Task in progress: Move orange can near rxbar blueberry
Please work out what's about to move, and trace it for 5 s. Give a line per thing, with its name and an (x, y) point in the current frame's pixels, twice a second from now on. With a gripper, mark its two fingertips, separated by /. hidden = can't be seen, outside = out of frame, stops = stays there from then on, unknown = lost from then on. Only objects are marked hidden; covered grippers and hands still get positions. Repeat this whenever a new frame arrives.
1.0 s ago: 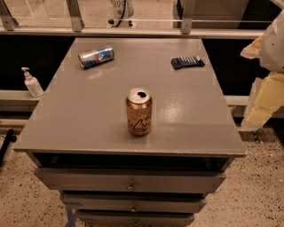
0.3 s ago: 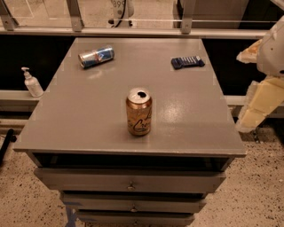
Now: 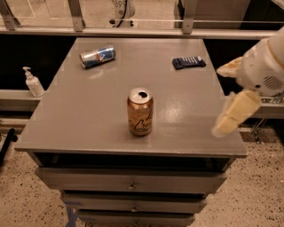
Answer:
orange soda can: (139, 112) (139, 112) (138, 110) (137, 107) (144, 99) (155, 89) (163, 82) (173, 72) (192, 50) (199, 36) (200, 31)
white gripper with yellow fingers: (215, 133)/(218, 71) (173, 139)/(180, 84) (147, 134)/(156, 90) (130, 124)/(140, 93) (133, 113)/(143, 87) (145, 103)/(154, 78) (152, 96)/(161, 72) (161, 85)/(171, 62) (178, 62)/(190, 42) (186, 45)/(198, 29) (187, 38)/(198, 25)

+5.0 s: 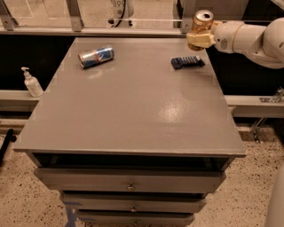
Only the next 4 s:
orange soda can: (200, 31) (196, 33) (195, 34) (194, 37) (193, 40) stops
white gripper with yellow fingers: (187, 38)/(198, 25) (184, 39)/(195, 28) (183, 40)/(194, 29) (183, 43)/(194, 32) (183, 45)/(193, 35) (183, 49)/(200, 35) (184, 52)/(207, 36) (193, 55)/(221, 34) (222, 58)/(250, 29)

